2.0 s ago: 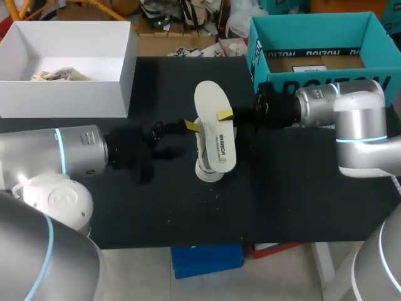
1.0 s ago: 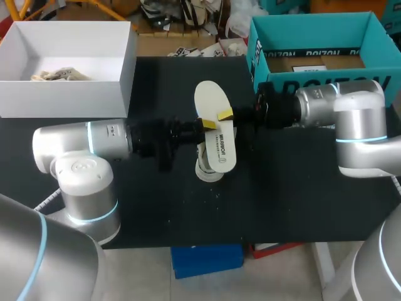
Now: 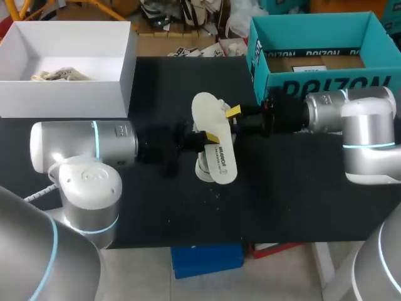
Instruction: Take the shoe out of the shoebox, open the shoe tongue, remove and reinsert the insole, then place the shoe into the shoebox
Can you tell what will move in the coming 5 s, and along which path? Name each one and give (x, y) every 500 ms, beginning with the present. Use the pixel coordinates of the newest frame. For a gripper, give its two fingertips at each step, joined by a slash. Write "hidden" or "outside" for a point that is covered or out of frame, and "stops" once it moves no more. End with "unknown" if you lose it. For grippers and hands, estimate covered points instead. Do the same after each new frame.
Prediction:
white insole: (214, 137) (201, 158) (195, 171) (193, 175) (192, 174) (190, 174) (191, 174) (193, 172) (196, 170) (199, 168) (204, 164)
robot's left gripper: (218, 141)/(218, 142) (204, 168)/(203, 170) (198, 171)/(197, 172) (192, 179)/(191, 181) (189, 179)/(188, 181) (192, 177)/(191, 178) (191, 183)/(190, 184) (194, 175)/(193, 177) (197, 175)/(196, 176) (201, 172)/(200, 174) (205, 168)/(204, 169)
robot's right gripper: (224, 116)/(224, 127) (242, 123)/(247, 143) (245, 123)/(254, 143) (256, 134)/(271, 155) (267, 139)/(283, 160) (270, 142)/(287, 162) (272, 144)/(289, 165) (273, 149)/(290, 162) (276, 148)/(294, 155) (274, 156)/(295, 150) (274, 158)/(295, 151)

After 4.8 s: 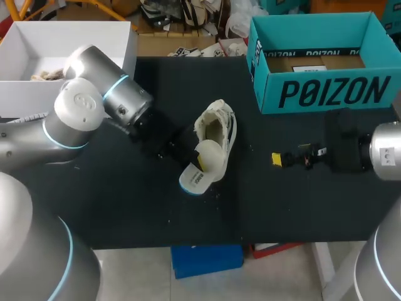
white insole: (202, 166) (206, 161) (209, 154) (210, 150) (212, 147) stops
robot's left gripper: (204, 170)/(203, 171) (205, 165)/(204, 166) (208, 160)/(206, 161) (210, 155)/(209, 156) (214, 150)/(212, 151) (215, 152)/(213, 153) (218, 154)/(208, 163) (211, 162)/(209, 163) (212, 158)/(210, 160) (214, 157)/(213, 158) (212, 160)/(210, 162)

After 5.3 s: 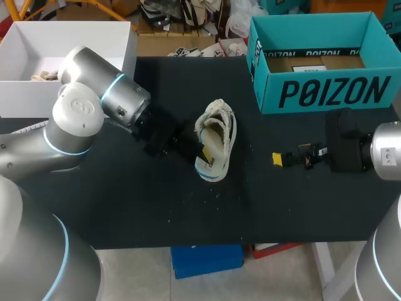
robot's left gripper: (210, 162)/(209, 164) (208, 163)/(207, 164) (209, 157)/(208, 159) (211, 155)/(210, 157) (209, 153)/(208, 155) (211, 151)/(203, 159) (217, 145)/(199, 159) (206, 149)/(200, 154) (204, 148)/(203, 149) (205, 153)/(204, 154) (200, 156)/(200, 156)

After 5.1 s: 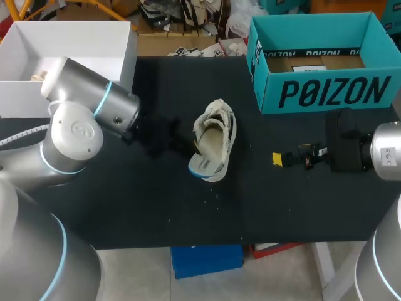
white insole: (209, 150) (211, 148) (213, 145) (214, 145) (214, 145) (214, 144) stops
robot's left gripper: (201, 155)/(201, 155) (204, 150)/(204, 150) (207, 146)/(207, 147) (210, 147)/(208, 149) (207, 151)/(204, 154) (205, 152)/(205, 153) (206, 147)/(205, 147) (212, 142)/(204, 152) (205, 152)/(205, 153) (207, 151)/(207, 151) (211, 159)/(210, 159)

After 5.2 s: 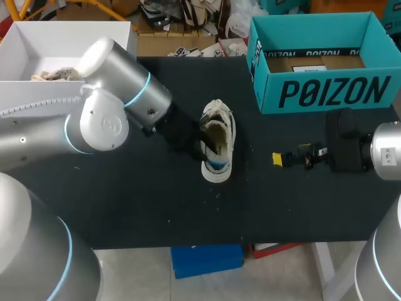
robot's left gripper: (216, 155)/(210, 159) (212, 148)/(209, 150) (217, 160)/(217, 160) (221, 164)/(221, 164) (220, 158)/(220, 158) (213, 135)/(199, 147) (204, 122)/(186, 148) (197, 130)/(176, 152) (194, 118)/(179, 137) (196, 113)/(195, 114) (214, 119)/(214, 119)

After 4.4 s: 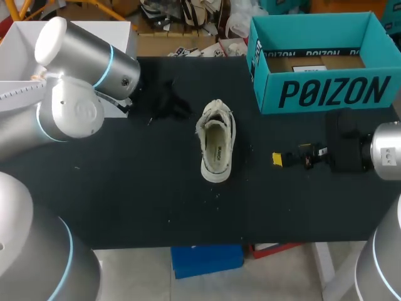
robot's left gripper: (193, 113)/(191, 117) (212, 115)/(212, 115) (214, 130)/(214, 130) (208, 120)/(200, 127) (189, 108)/(168, 133) (186, 109)/(165, 135) (186, 109)/(165, 135) (186, 109)/(165, 134) (190, 112)/(164, 132) (201, 127)/(171, 133) (201, 137)/(185, 139)

